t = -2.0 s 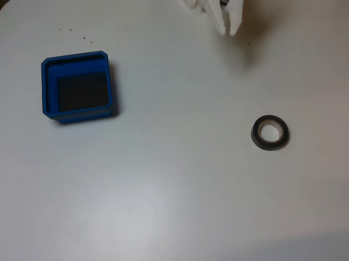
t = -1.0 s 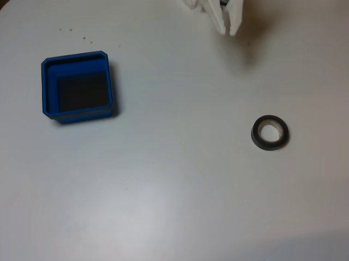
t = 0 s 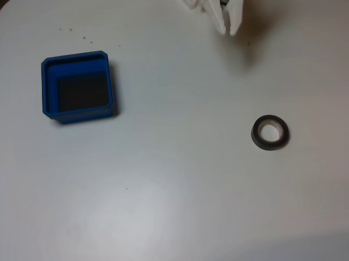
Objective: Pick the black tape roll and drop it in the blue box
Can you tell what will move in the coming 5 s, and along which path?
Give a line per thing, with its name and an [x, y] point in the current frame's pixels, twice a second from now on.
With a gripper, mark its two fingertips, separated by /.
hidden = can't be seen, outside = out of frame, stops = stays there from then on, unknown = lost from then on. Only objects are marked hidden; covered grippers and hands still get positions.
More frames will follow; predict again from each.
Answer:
white robot gripper: [224, 34]/[232, 35] [238, 33]/[246, 33] [246, 32]/[254, 31] [246, 32]/[254, 31] [248, 38]/[256, 38] [250, 55]/[257, 54] [257, 74]/[264, 72] [263, 78]/[271, 76] [263, 102]/[272, 99] [261, 103]/[270, 100] [258, 109]/[267, 105]

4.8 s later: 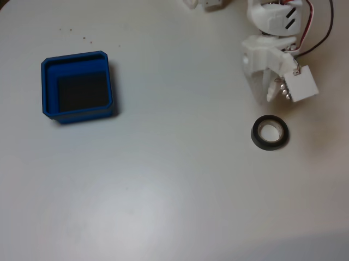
white robot gripper: [260, 105]/[269, 101] [256, 115]/[264, 112] [255, 121]/[263, 118] [256, 123]/[266, 119] [254, 125]/[265, 122] [253, 126]/[269, 123] [251, 128]/[273, 123] [247, 129]/[271, 126] [244, 130]/[268, 129] [248, 130]/[273, 128] [251, 132]/[275, 128]

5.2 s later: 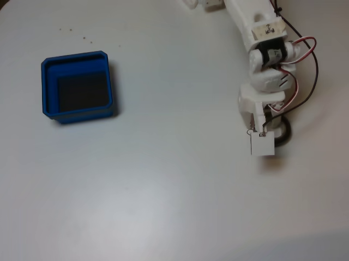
black tape roll: [273, 130] [273, 129] [271, 128] [271, 128] [267, 118] [214, 119] [140, 111] [96, 92] [70, 80] [74, 80] [79, 83]
white robot gripper: [250, 133]/[275, 129] [251, 133]/[275, 130] [252, 133]/[263, 130] [252, 133]/[263, 130] [246, 120]/[257, 119] [194, 114]/[206, 116] [123, 103]/[133, 107] [83, 82]/[90, 87] [60, 70]/[66, 75] [64, 70]/[69, 75] [69, 73]/[74, 79]

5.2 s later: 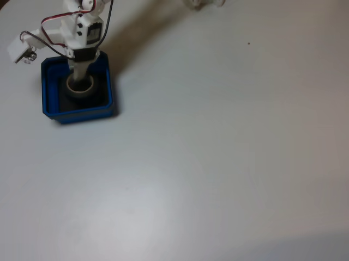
black tape roll: [81, 85] [83, 87] [84, 90] [83, 91] [84, 92] [84, 94] stops
white robot gripper: [71, 75]/[76, 81] [74, 77]/[79, 83] [74, 79]/[79, 85] [74, 80]/[79, 86] [73, 81]/[79, 87] [73, 81]/[79, 88] [73, 81]/[80, 90] [72, 81]/[79, 91] [67, 77]/[72, 83] [101, 84]/[109, 88] [190, 99]/[200, 100]

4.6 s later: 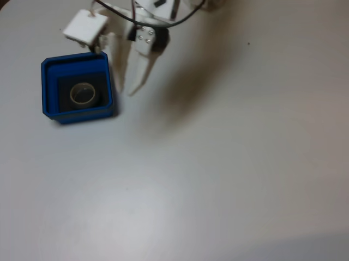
white robot gripper: [120, 92]/[130, 95] [207, 101]/[218, 101] [257, 91]/[268, 90] [241, 58]/[253, 58] [223, 41]/[233, 41] [217, 36]/[227, 36] [212, 32]/[221, 32] [211, 55]/[217, 50] [210, 55]/[218, 54] [214, 52]/[222, 52] [218, 40]/[227, 41]

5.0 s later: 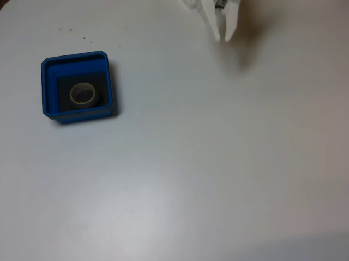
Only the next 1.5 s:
white robot gripper: [218, 40]/[227, 41] [221, 38]/[229, 39] [223, 37]/[232, 37] [225, 35]/[234, 35]

